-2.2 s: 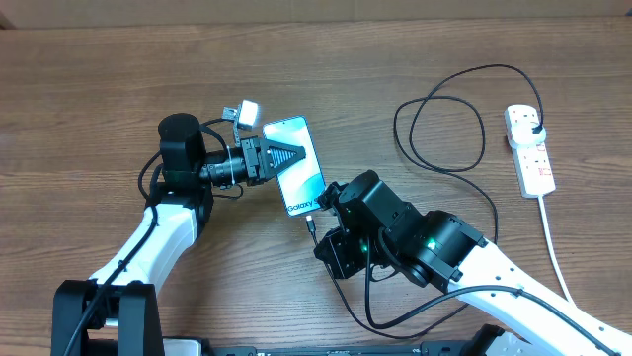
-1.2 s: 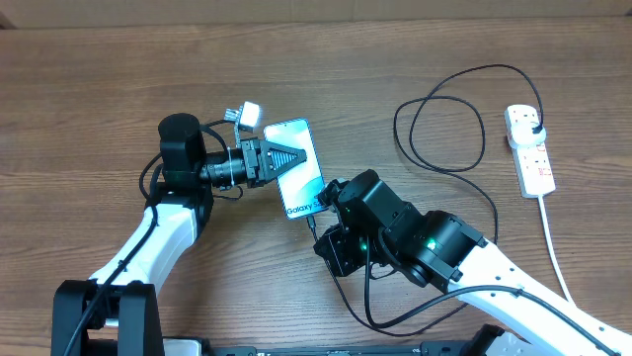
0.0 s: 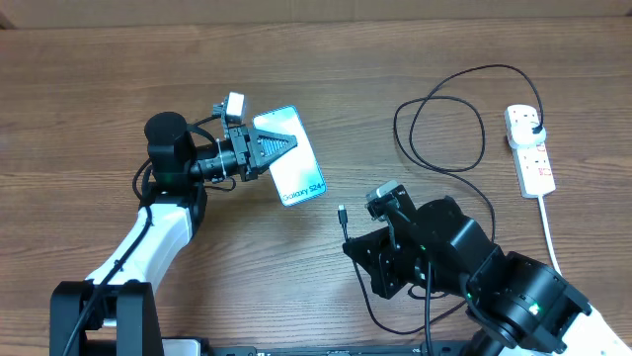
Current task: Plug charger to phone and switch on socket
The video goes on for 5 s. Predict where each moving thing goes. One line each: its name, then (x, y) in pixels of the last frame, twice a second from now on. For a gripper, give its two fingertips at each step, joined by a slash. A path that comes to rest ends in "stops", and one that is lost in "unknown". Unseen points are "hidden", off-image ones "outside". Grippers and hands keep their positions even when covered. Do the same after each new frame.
Galaxy smartphone: (289, 155) (302, 143) (309, 149) (316, 154) stops
black charging cable plug: (343, 215) (326, 215) (322, 214) (318, 213) (318, 213) (319, 213) stops
robot's left gripper: (295, 142)/(295, 142) (312, 132)/(312, 132) (325, 143)/(325, 142) stops
robot's right gripper: (347, 247)/(347, 247) (332, 246)/(332, 246) (325, 243)/(325, 243) (321, 241)/(321, 241) (321, 242)/(321, 242) (322, 242)/(322, 242) (325, 237)/(325, 237) stops

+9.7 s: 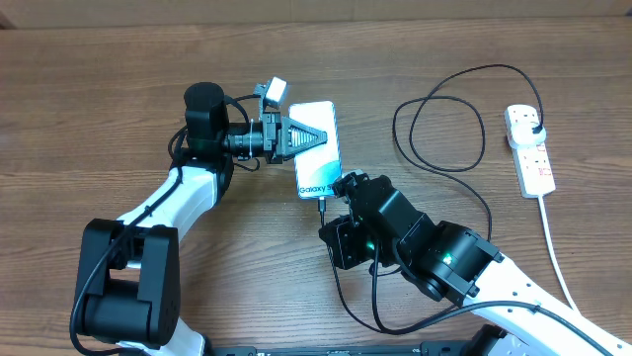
robot's left gripper: (325, 138)/(325, 138) (325, 138)/(325, 138) (326, 142)/(326, 142) (326, 142)/(326, 142) (326, 139)/(326, 139) (326, 139)/(326, 139) (323, 134)/(323, 134) (321, 135)/(321, 135) (323, 135)/(323, 135) (333, 151)/(333, 151) (335, 148)/(335, 148)
robot's right gripper: (324, 231)/(324, 231) (324, 227)/(325, 227) (322, 218)/(325, 216) (318, 217)/(329, 213) (312, 225)/(325, 220) (319, 219)/(321, 218) (315, 211)/(315, 211) (311, 211)/(311, 211) (305, 215)/(314, 211) (314, 208)/(351, 190) (348, 206)/(400, 188)

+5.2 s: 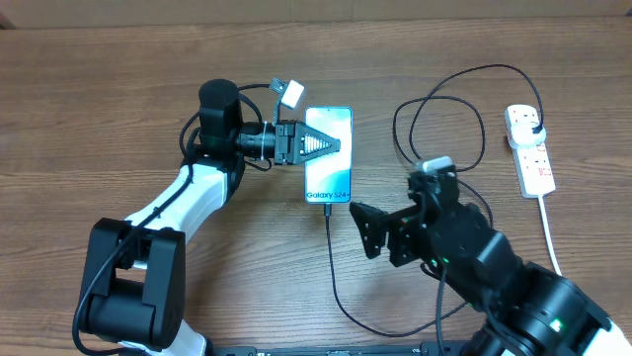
Galaxy smartphone: (328, 154) (322, 175) (320, 183) (318, 190) stops
black charging cable plug: (328, 210) (324, 226) (319, 231) (314, 236) stops
robot's left gripper: (339, 144)/(339, 145) (329, 167)/(330, 167) (329, 180)/(329, 180) (328, 184)/(328, 184) (327, 185)/(328, 185) (328, 185)/(331, 184) (328, 185)/(335, 184) (329, 185)/(337, 184) (327, 186)/(336, 183) (324, 187)/(338, 182) (321, 186)/(349, 176)
robot's right gripper: (357, 206)/(410, 189) (365, 209)/(418, 192) (368, 214)/(421, 198) (364, 213)/(418, 197) (361, 214)/(414, 200) (362, 216)/(415, 203) (363, 218)/(417, 205) (364, 220)/(418, 207) (354, 223)/(406, 210) (337, 224)/(388, 210) (330, 230)/(378, 216)

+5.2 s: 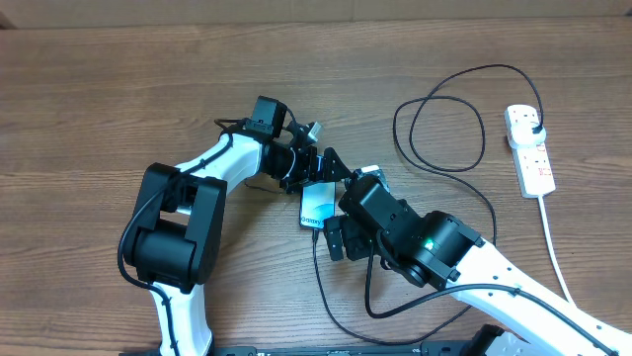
robot's left gripper: (320, 186)/(348, 177) (314, 191)/(344, 180) (309, 191)/(342, 179) (311, 189)/(347, 182) (316, 184)/(351, 181) (314, 185)/(351, 179) (313, 185)/(350, 185) (304, 185)/(344, 184) (300, 186)/(340, 182) (284, 189)/(326, 185) (248, 166)/(299, 162)
robot's right gripper: (329, 231)/(377, 217) (327, 230)/(376, 217) (327, 230)/(375, 216) (327, 230)/(375, 216) (327, 230)/(375, 216) (327, 230)/(375, 216) (327, 230)/(375, 216) (327, 230)/(375, 216) (336, 225)/(361, 218) (422, 203)/(422, 203) (561, 165)/(561, 165)

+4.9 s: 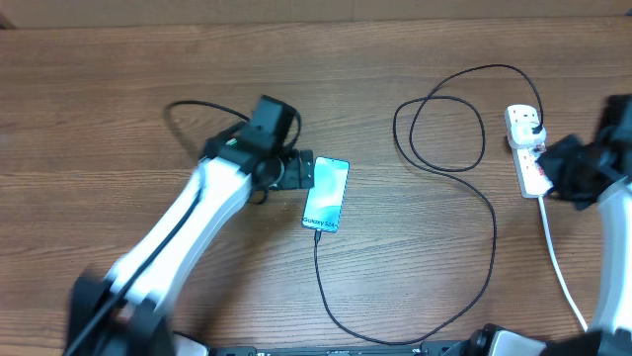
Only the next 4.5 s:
robot's left gripper: (260, 180)/(307, 177) (171, 193)/(233, 184) (142, 212)/(207, 201) (142, 212)/(207, 201) (106, 223)/(170, 198) (87, 239)/(152, 209) (28, 319)/(89, 267) outside/(74, 321) outside outside
robot's right gripper: (543, 172)/(543, 172) (550, 147)/(550, 147) (557, 146)/(557, 146) (545, 147)/(545, 147) (546, 144)/(546, 144) (539, 147)/(539, 147) (558, 117)/(558, 117) outside outside outside

